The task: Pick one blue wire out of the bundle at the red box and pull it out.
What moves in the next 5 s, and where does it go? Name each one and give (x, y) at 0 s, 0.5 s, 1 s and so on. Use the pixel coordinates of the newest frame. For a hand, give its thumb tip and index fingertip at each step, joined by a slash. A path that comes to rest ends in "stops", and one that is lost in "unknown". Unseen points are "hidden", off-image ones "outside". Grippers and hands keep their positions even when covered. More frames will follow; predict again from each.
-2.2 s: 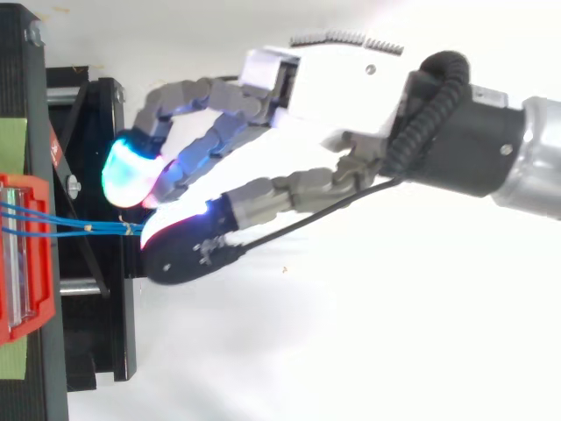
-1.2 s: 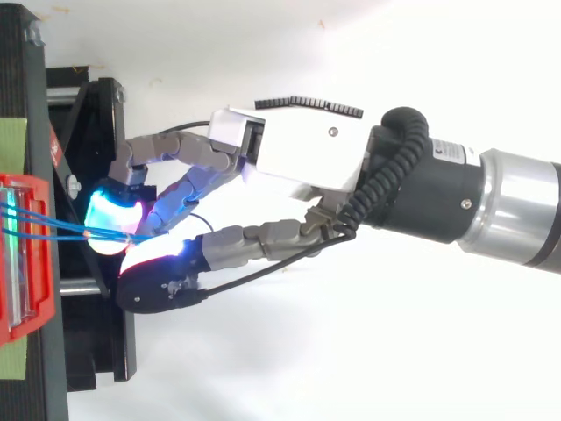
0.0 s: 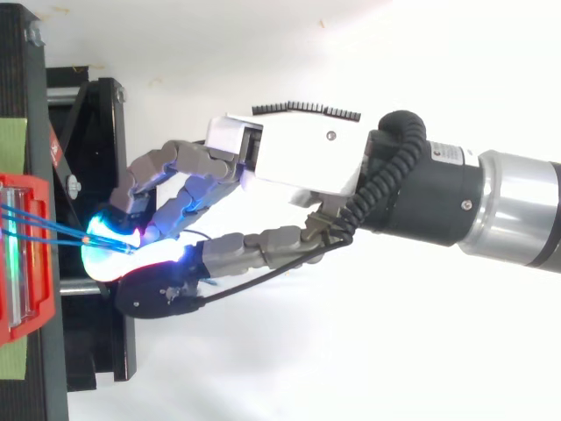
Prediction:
blue wire: (114, 242) (116, 238) (118, 234) (119, 232) (122, 241) (131, 256) (140, 263) (147, 267) (153, 273) (144, 262) (131, 246)
blue wire with orange tag: (107, 244) (109, 240) (111, 237) (112, 235) (113, 243) (122, 257) (133, 265) (139, 269) (144, 273) (135, 262) (123, 246)
blue wire with pale tape: (98, 246) (99, 242) (101, 239) (101, 237) (102, 245) (107, 259) (114, 266) (117, 270) (120, 275) (116, 267) (110, 256)
robot hand with glowing fingertips: (123, 273)/(105, 272) (131, 266)/(114, 262) (139, 259)/(122, 251) (142, 252)/(125, 248) (143, 257)/(127, 259) (161, 272)/(146, 276) (180, 283)/(165, 283) (187, 286)/(176, 284) (191, 289)/(186, 285) (179, 276)/(172, 265) (163, 260)/(153, 240)

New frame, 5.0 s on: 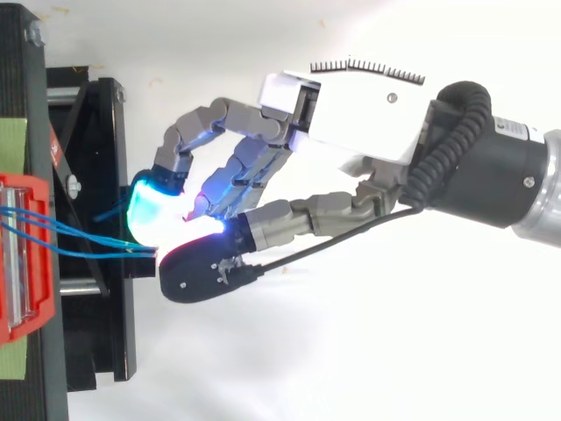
blue wire: (131, 246) (136, 253) (136, 246) (136, 247) (135, 256) (134, 264) (137, 265) (144, 269) (147, 268) (155, 267) (169, 270)
blue wire with orange tag: (123, 246) (127, 253) (126, 246) (127, 247) (126, 256) (125, 264) (129, 265) (136, 268) (138, 269) (146, 270) (161, 274)
blue wire with pale tape: (110, 256) (112, 261) (112, 264) (112, 265) (110, 269) (106, 274) (107, 277) (110, 283) (110, 283) (111, 281) (111, 275)
robot hand with glowing fingertips: (163, 260)/(153, 240) (174, 268)/(157, 246) (169, 265)/(152, 241) (171, 270)/(154, 246) (166, 273)/(150, 258) (158, 271)/(142, 268) (161, 277)/(149, 270) (173, 291)/(167, 274) (177, 295)/(171, 276) (188, 292)/(185, 276) (213, 297)/(211, 279)

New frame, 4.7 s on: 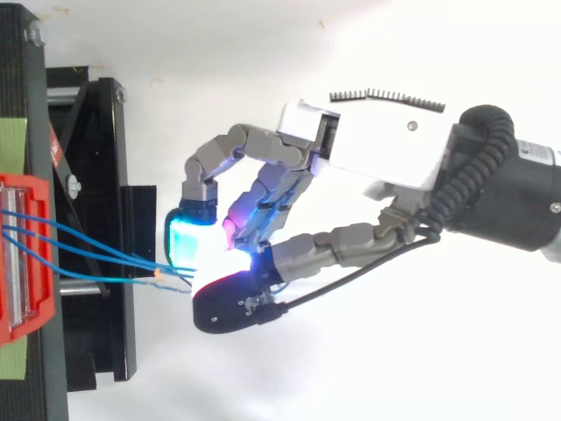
blue wire: (160, 267) (175, 272) (189, 274) (200, 275) (210, 278) (218, 280) (223, 282) (225, 283) (222, 283) stops
blue wire with orange tag: (151, 270) (167, 276) (179, 280) (172, 276) (155, 268) (145, 268) (145, 281) (146, 294) stops
blue wire with pale tape: (112, 280) (111, 272) (110, 267) (111, 264) (112, 259) (112, 260) (111, 271) (109, 279) stops
robot hand with glowing fingertips: (195, 291)/(193, 275) (225, 301)/(223, 281) (246, 304)/(243, 282) (256, 304)/(253, 282) (261, 305)/(259, 285) (273, 307)/(271, 287) (295, 311)/(293, 290) (307, 314)/(306, 292) stops

